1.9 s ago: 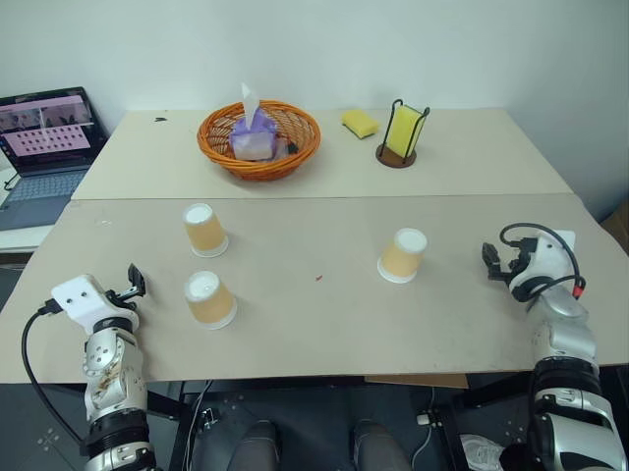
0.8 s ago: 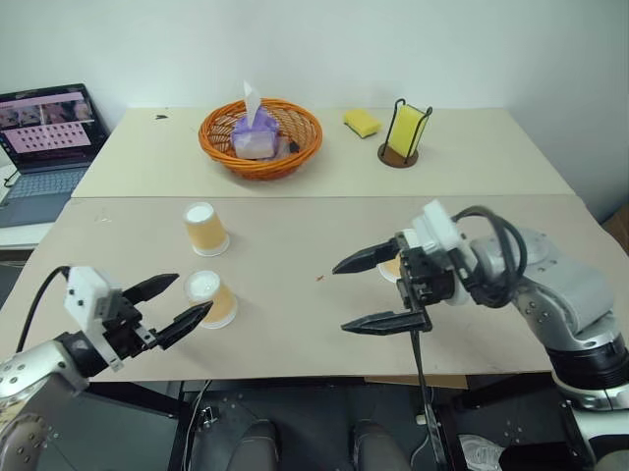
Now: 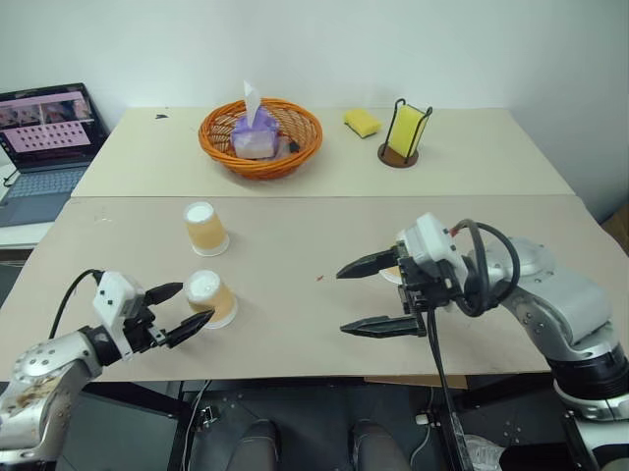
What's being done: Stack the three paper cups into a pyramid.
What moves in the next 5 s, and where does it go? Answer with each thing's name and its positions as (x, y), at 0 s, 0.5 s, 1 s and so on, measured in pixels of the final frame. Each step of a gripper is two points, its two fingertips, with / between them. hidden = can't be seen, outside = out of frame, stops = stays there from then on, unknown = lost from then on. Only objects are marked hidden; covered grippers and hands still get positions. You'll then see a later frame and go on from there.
tan paper cup: (210, 300) (210, 300) (210, 299) (226, 266) (288, 248) (328, 262) (331, 270) stops
tan paper cup: (205, 230) (203, 230) (203, 230) (209, 228) (211, 227) (209, 227) hidden (209, 227) (215, 227) (216, 227) (223, 223)
left gripper: (184, 285)/(215, 310) (220, 259)/(245, 287) (220, 263)/(241, 285) (239, 232)/(257, 254) (309, 220)/(320, 245) (353, 241)/(359, 266) (352, 210)/(364, 242) (266, 197)/(302, 205) (207, 214)/(244, 210) (200, 218)/(235, 214) (208, 211)/(241, 209)
right gripper: (336, 276)/(340, 329) (349, 271)/(348, 321) (350, 267)/(347, 316) (352, 261)/(347, 309) (356, 253)/(348, 298) (362, 247)/(350, 291) (363, 246)/(350, 288) (360, 248)/(348, 290) (354, 252)/(343, 293) stops

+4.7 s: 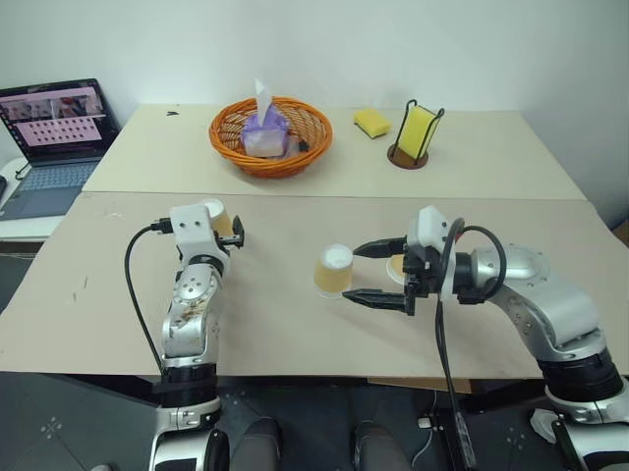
tan paper cup: (216, 227) (227, 221) (238, 215) (265, 219) (281, 249) (290, 267) (288, 269) (286, 270) (283, 270) stops
left gripper: (202, 219)/(237, 215) (211, 206)/(243, 205) (220, 193)/(250, 195) (253, 190)/(278, 205) (282, 220)/(296, 241) (299, 242)/(310, 267) (292, 252)/(310, 281) (284, 232)/(293, 266) (271, 220)/(278, 256) (258, 209)/(263, 245) (252, 209)/(257, 246)
right gripper: (352, 252)/(341, 293) (353, 252)/(341, 293) (353, 252)/(341, 293) (356, 252)/(343, 292) (368, 253)/(352, 292) (375, 255)/(358, 293) (379, 253)/(362, 290) (383, 252)/(365, 287) (401, 245)/(382, 275) (419, 237)/(398, 263) (421, 232)/(399, 255)

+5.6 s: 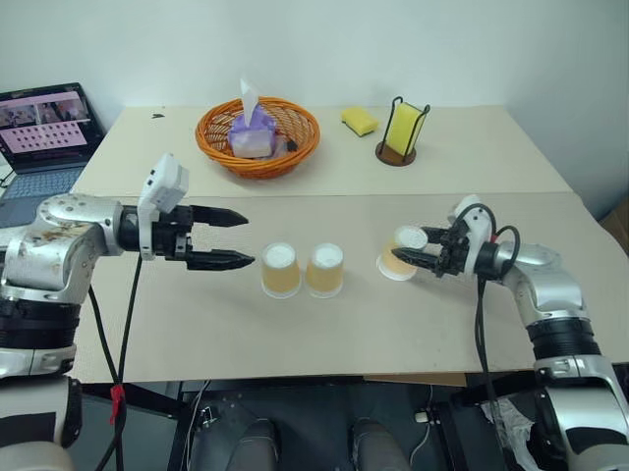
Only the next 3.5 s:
tan paper cup: (402, 253) (397, 240) (339, 213) (318, 216) (308, 225) (301, 232) (303, 232) (307, 233)
left gripper: (249, 222)/(255, 259) (251, 238)/(260, 276) (253, 242)/(261, 280) (254, 241)/(262, 280) (254, 241)/(263, 280) (255, 241)/(263, 280) (254, 240)/(263, 278) (241, 227)/(258, 260)
right gripper: (415, 230)/(391, 251) (411, 215)/(387, 238) (351, 177)/(335, 213) (327, 179)/(313, 218) (314, 190)/(301, 229) (304, 198)/(292, 237) (305, 182)/(295, 224) (342, 89)/(327, 121)

